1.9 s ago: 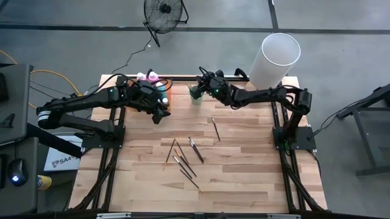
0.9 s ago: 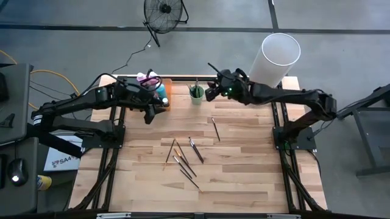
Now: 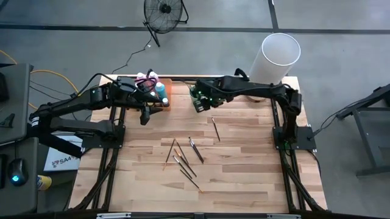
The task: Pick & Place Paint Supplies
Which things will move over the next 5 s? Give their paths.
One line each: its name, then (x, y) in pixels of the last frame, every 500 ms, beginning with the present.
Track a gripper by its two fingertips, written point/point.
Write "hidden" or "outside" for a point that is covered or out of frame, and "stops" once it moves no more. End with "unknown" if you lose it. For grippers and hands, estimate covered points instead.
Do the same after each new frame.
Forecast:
thin black paintbrush: (216, 129) (216, 129) (216, 129) (216, 129) (216, 129) (216, 129) (216, 129) (216, 129) (218, 128) (216, 127) (208, 116)
robot's right gripper: (205, 107)/(210, 105) (208, 117)/(213, 115) (211, 120)/(215, 118) (210, 116)/(215, 113) (211, 118)/(215, 116) (211, 118)/(215, 116) (210, 120)/(214, 118) (212, 120)/(215, 119) (212, 121)/(213, 121) (210, 120)/(210, 120) (199, 100)/(199, 100)

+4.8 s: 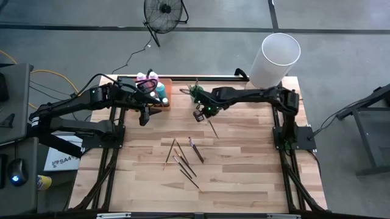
thin black paintbrush: (212, 127) (202, 100) (197, 89) stops
robot's left gripper: (160, 103)/(162, 111) (160, 103)/(162, 110) (160, 103)/(162, 110) (160, 103)/(162, 111) (160, 103)/(162, 110) (158, 106)/(160, 112) (157, 122)/(161, 127) (154, 144)/(160, 148) (157, 160)/(163, 164) (157, 168)/(163, 172) (159, 166)/(166, 170)
robot's right gripper: (206, 114)/(206, 114) (194, 76)/(194, 76) (193, 78)/(193, 78) (194, 81)/(196, 80) (193, 84)/(197, 82) (211, 106)/(214, 104) (222, 118)/(225, 115) (231, 116)/(234, 113) stops

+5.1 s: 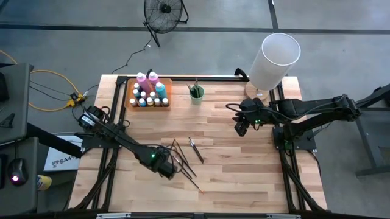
orange-tipped paintbrush: (169, 155) (169, 155) (169, 155) (169, 155) (169, 155) (169, 155) (170, 155) (175, 153) (186, 145) (191, 142) (191, 142)
robot's left gripper: (158, 165)/(165, 169) (158, 168)/(165, 172) (159, 169)/(162, 171) (158, 170)/(162, 172) (161, 172)/(161, 173) (162, 171)/(162, 171) (162, 170)/(162, 170) (164, 167)/(164, 167) (180, 159)/(180, 159) (186, 155)/(186, 155) (187, 155)/(187, 155)
robot's right gripper: (232, 119)/(235, 115) (232, 119)/(235, 115) (232, 119)/(235, 116) (232, 119)/(235, 116) (232, 120)/(235, 117) (232, 120)/(234, 117) (232, 121)/(234, 118) (219, 136)/(219, 130) (203, 149)/(199, 140) (192, 150)/(189, 142) (189, 145)/(189, 145)

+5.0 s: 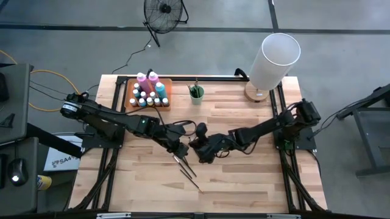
orange-tipped paintbrush: (191, 142) (192, 144) (198, 130) (197, 106) (195, 86) stops
robot's left gripper: (187, 155)/(187, 155) (187, 155)/(187, 155) (174, 127)/(175, 128) (160, 98)/(160, 98) (155, 79)/(155, 80) (154, 75)/(154, 75) (154, 75)/(154, 75) (153, 76)/(155, 78) (163, 99)/(164, 103) (155, 99)/(156, 103) (145, 103)/(146, 107)
robot's right gripper: (189, 145)/(189, 145) (192, 144)/(192, 144) (195, 127)/(195, 127) (194, 84)/(194, 84) (193, 80)/(194, 80) (193, 84)/(194, 83) (190, 87)/(195, 81) (201, 87)/(205, 81) (214, 109)/(218, 103) (194, 126)/(198, 120) (184, 132)/(189, 127)

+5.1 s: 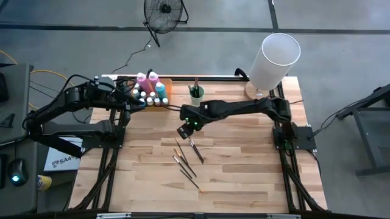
black paintbrush with silver ferrule: (196, 149) (196, 149) (196, 149) (196, 149) (196, 149) (196, 150) (199, 149) (200, 146) (196, 120) (193, 94) (196, 88)
robot's right gripper: (184, 132)/(190, 128) (186, 138)/(192, 134) (186, 135)/(191, 131) (187, 137)/(192, 132) (187, 140)/(193, 136) (191, 142)/(193, 140) (193, 144)/(193, 144) (192, 139)/(192, 138) (185, 104)/(185, 104) (188, 72)/(188, 72) (194, 69)/(194, 69)

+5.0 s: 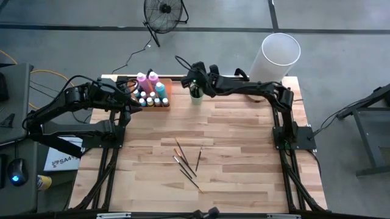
robot's right gripper: (194, 69)/(194, 69) (192, 75)/(194, 74) (195, 91)/(199, 90) (202, 120)/(206, 119) (200, 141)/(204, 141) (196, 146)/(203, 146) (198, 145)/(202, 146) (199, 142)/(201, 142) (199, 145)/(201, 145) stops

